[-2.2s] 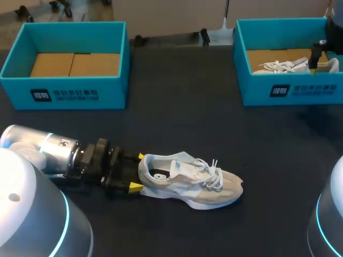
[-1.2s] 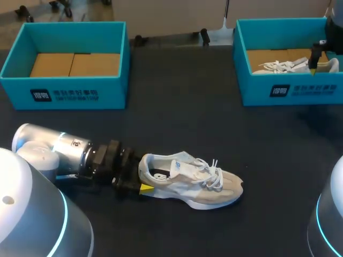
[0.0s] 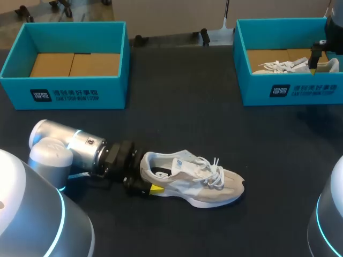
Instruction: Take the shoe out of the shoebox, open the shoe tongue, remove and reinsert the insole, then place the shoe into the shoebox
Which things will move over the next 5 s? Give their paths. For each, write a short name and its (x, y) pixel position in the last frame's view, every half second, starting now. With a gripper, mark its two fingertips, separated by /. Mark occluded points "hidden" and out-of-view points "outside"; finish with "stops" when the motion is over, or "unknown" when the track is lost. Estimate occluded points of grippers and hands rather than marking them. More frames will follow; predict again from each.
robot's right gripper: (314, 74)/(342, 73) (314, 74)/(342, 73) (314, 74)/(342, 73) (314, 74)/(342, 73) (299, 80)/(329, 81) (287, 83)/(318, 85) (270, 96)/(302, 98) (251, 110)/(284, 115) (231, 127)/(264, 131) (201, 137)/(234, 142) (181, 150)/(214, 148)

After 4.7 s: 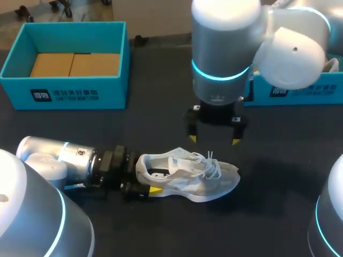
robot's right gripper: (198, 139)/(231, 142) (174, 155)/(207, 151) (162, 158)/(192, 153) (161, 167)/(190, 160) (167, 171)/(195, 161) (173, 171)/(199, 161) (180, 167)/(208, 158) (188, 163)/(201, 159) (196, 164)/(197, 163) (214, 161)/(215, 161) (228, 166)/(229, 166)

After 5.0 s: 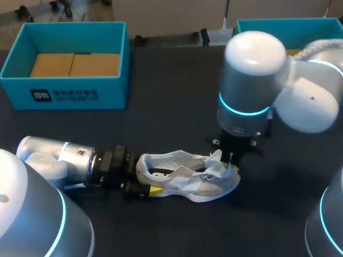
robot's right gripper: (228, 166)/(229, 166) (226, 169)/(235, 172) (224, 159)/(250, 166) (207, 135)/(234, 137) (194, 129)/(197, 128) (176, 133)/(176, 133) (173, 141)/(173, 141) (164, 147)/(164, 147) (153, 159)/(153, 159) (154, 165)/(154, 165) (163, 171)/(163, 171)

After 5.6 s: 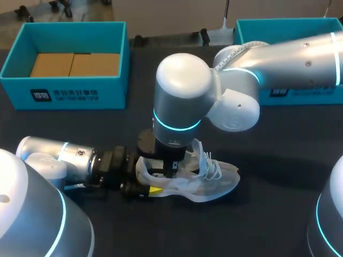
black insole with white logo: (186, 178) (186, 178) (186, 178) (186, 178) (186, 178) (186, 178) (186, 178) (187, 177) (186, 173) (183, 171) (179, 170)
robot's right gripper: (167, 170)/(167, 170) (179, 171)/(179, 171) (185, 172)/(186, 169) (185, 178)/(186, 169) (183, 184)/(184, 175) (185, 185)/(185, 184) (186, 185)/(186, 183) (188, 176)/(188, 175) (190, 171)/(190, 170) (180, 167)/(180, 166) (171, 167)/(167, 159)

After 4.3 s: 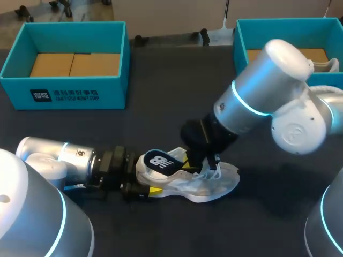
black insole with white logo: (185, 172) (180, 170) (176, 169) (171, 167) stops
robot's right gripper: (186, 168)/(186, 167) (173, 167)/(172, 166) (170, 166)/(167, 151) (172, 162)/(170, 153) (167, 159)/(167, 157) (170, 162)/(165, 147) (169, 162)/(162, 148) (170, 164)/(163, 152) (169, 167)/(161, 158) (166, 167)/(159, 159) (162, 167)/(155, 158)

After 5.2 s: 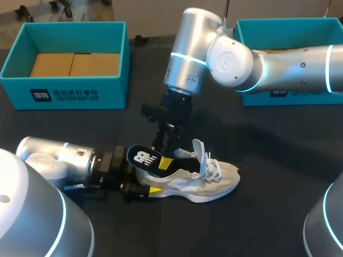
black insole with white logo: (171, 167) (171, 167) (171, 167) (171, 167) (168, 164) (163, 158) (154, 142) (153, 120) (152, 99) (161, 86) (176, 79)
robot's right gripper: (162, 169)/(155, 161) (164, 174)/(159, 167) (163, 170)/(159, 166) (160, 169)/(158, 166) (156, 163)/(155, 162) (154, 160)/(154, 159) (138, 139)/(138, 138) (139, 124)/(139, 123) (132, 94)/(132, 94) (150, 86)/(149, 86) (163, 59)/(163, 59)

